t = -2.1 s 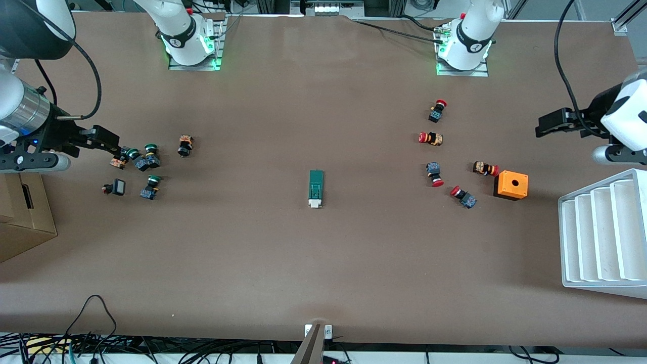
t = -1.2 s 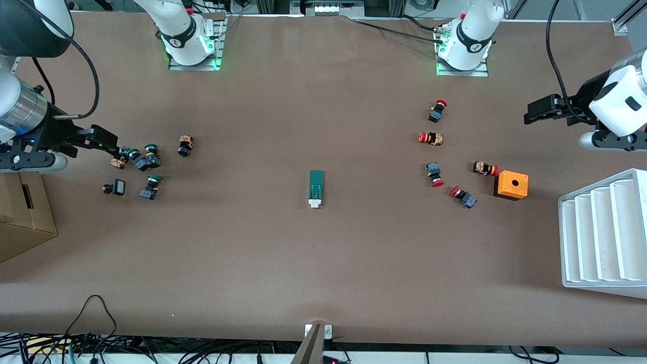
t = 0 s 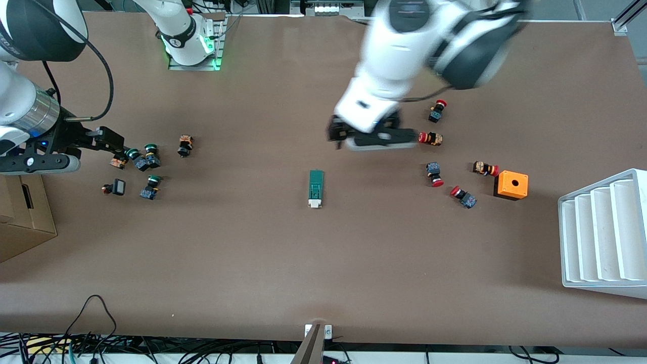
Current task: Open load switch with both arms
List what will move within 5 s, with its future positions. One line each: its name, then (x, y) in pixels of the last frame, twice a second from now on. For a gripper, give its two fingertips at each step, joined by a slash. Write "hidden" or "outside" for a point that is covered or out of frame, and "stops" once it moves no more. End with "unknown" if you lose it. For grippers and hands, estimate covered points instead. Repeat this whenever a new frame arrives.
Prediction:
robot's left gripper: (340, 144)/(376, 141) (295, 162)/(326, 158) (292, 168)/(319, 165) (296, 168)/(323, 166) (302, 176)/(328, 177) (304, 179)/(329, 180) (310, 183)/(324, 183) stops
robot's right gripper: (81, 155)/(121, 154) (81, 156)/(120, 154) (80, 156)/(120, 154) (80, 156)/(120, 155) (80, 157)/(120, 155) (94, 181)/(130, 182) (156, 209)/(184, 224) (242, 215)/(255, 241) (297, 203)/(301, 230) (314, 194)/(316, 217) (315, 190)/(317, 212)

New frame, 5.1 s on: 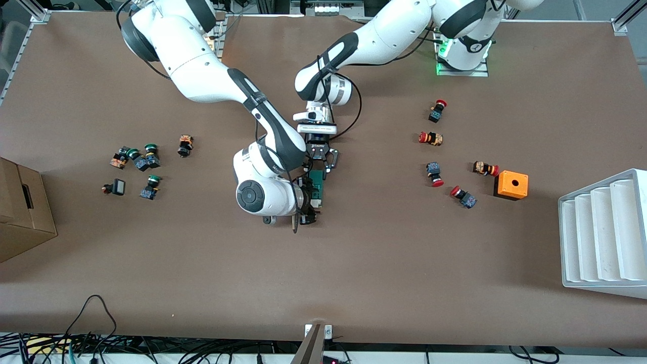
robot's right gripper: (315, 190)/(317, 211) (317, 194)/(318, 207) (317, 195)/(318, 205) (317, 193)/(318, 204) (318, 188)/(320, 198) (318, 184)/(320, 195) (316, 184)/(318, 195) (315, 184)/(317, 193) (313, 180)/(315, 189) (314, 177)/(316, 186) (314, 173)/(316, 182)

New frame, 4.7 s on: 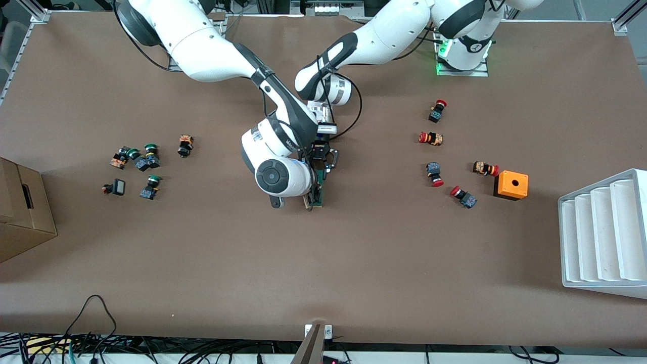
robot's left gripper: (310, 183)/(324, 183) (310, 183)/(324, 183) (310, 183)/(324, 183) (310, 183)/(324, 183) (310, 183)/(324, 183) (310, 183)/(324, 183) (309, 183)/(327, 184) (306, 183)/(331, 183) (306, 180)/(332, 180) (294, 157)/(320, 156) (292, 135)/(323, 132)
robot's right gripper: (315, 175)/(317, 184) (314, 173)/(316, 181) (314, 171)/(316, 180) (314, 170)/(317, 178) (314, 171)/(316, 179) (309, 169)/(313, 185) (268, 167)/(282, 194) (196, 171)/(220, 190) (115, 151)/(147, 158) (53, 135)/(90, 133) (45, 133)/(84, 131)

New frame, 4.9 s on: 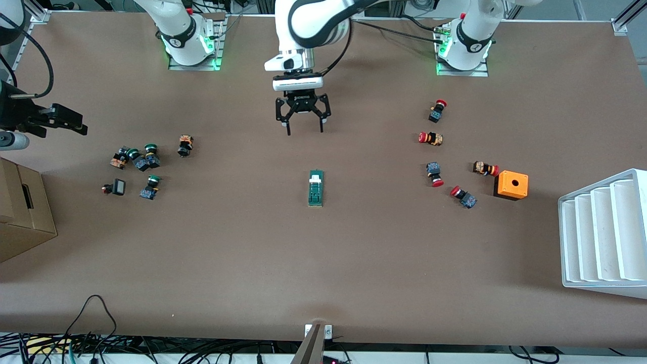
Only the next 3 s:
robot's left gripper: (291, 136)/(321, 133) (308, 131)/(343, 127) (358, 141)/(397, 138) (447, 152)/(487, 152) (532, 144)/(571, 143) (566, 126)/(607, 124) (585, 122)/(631, 120)

